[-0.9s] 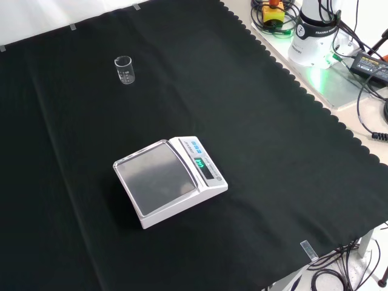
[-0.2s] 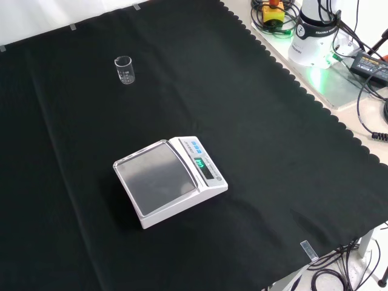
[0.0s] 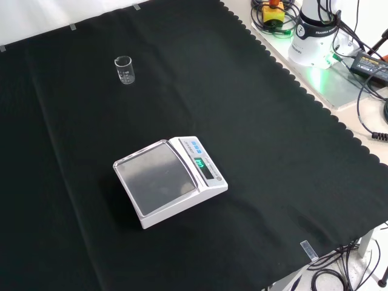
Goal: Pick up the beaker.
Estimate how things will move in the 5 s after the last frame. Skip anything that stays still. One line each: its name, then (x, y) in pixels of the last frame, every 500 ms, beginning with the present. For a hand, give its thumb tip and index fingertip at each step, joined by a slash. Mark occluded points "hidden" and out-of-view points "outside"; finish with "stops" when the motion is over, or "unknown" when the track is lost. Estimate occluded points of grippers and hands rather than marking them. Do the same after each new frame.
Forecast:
white and black robot hand: outside outside outside outside (87, 11)/(128, 22) (84, 30)/(121, 40) (86, 45)/(118, 54) (94, 55)/(122, 65) (99, 61)/(127, 69) (101, 62)/(132, 71) (105, 63)/(135, 72)

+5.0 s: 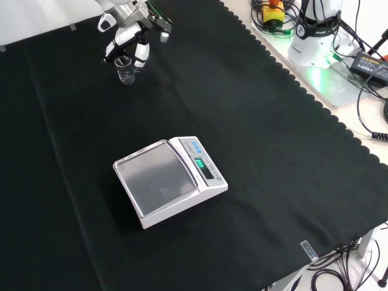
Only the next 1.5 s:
small clear glass beaker: (125, 70) (126, 70) (125, 68) (124, 61)
white and black robot hand: (105, 63)/(135, 72) (112, 66)/(135, 73) (111, 64)/(134, 71) (109, 55)/(133, 63)

